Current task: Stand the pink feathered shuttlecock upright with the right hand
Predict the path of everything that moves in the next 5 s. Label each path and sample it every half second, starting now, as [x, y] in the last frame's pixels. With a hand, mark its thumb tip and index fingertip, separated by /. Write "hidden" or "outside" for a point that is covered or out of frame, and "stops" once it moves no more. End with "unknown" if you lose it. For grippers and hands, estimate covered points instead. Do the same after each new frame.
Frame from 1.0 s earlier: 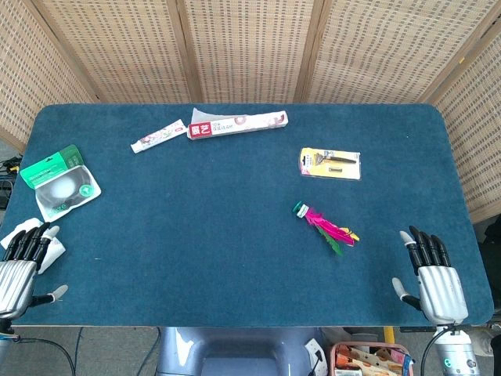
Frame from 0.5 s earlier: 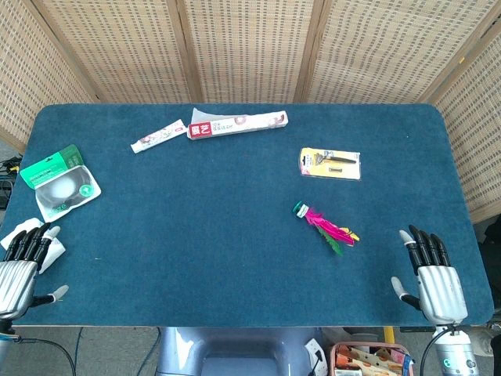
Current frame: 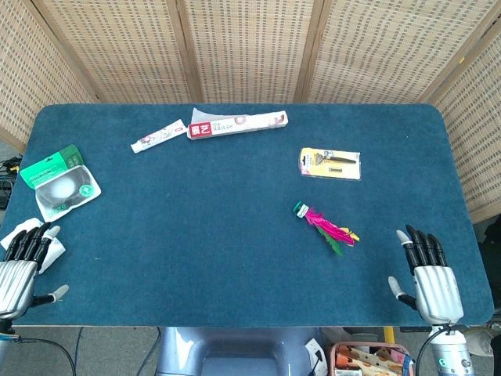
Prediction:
pink feathered shuttlecock: [326, 227] [326, 227] [326, 227] [326, 227] [326, 227] [326, 227] [326, 227] [324, 226] [324, 223] [328, 219] [333, 217]
right robot hand: [391, 278]/[398, 232] [365, 260]/[365, 225] [340, 249]/[341, 220] [339, 248]/[340, 224] [345, 244]/[346, 226] [347, 244]/[348, 229] [347, 243]/[349, 230] [343, 241]/[346, 230] [343, 233]/[345, 223] [344, 222]/[345, 212] [342, 216]/[342, 207]

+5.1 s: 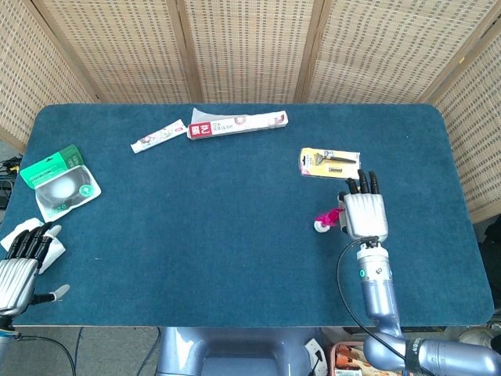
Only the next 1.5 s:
pink feathered shuttlecock: [334, 217] [325, 218] [312, 216] [314, 216]
right robot hand: [342, 215]/[341, 206] [339, 219]/[338, 204] [342, 220]/[339, 177] [384, 255]/[387, 208]

